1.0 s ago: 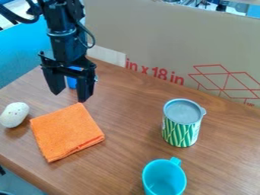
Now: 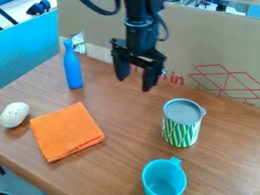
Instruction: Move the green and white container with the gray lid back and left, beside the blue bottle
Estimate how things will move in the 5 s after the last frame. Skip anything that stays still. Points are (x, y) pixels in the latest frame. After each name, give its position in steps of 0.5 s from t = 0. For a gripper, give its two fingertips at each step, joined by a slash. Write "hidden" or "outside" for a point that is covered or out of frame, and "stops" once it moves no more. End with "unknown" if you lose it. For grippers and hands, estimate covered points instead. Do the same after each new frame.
green and white container with gray lid: (182, 123) (182, 123) (182, 123) (182, 122) (172, 119) (150, 112) (127, 105) (123, 103) (119, 101) stops
black robot gripper: (123, 79)/(146, 90) (150, 86)/(174, 99) (171, 96)/(196, 111) (174, 108)/(198, 123) (166, 112)/(188, 126) (141, 104)/(162, 117) (116, 96)/(135, 107) (113, 91)/(132, 102) (110, 85)/(129, 96) (123, 89)/(143, 102) (145, 99)/(167, 115)

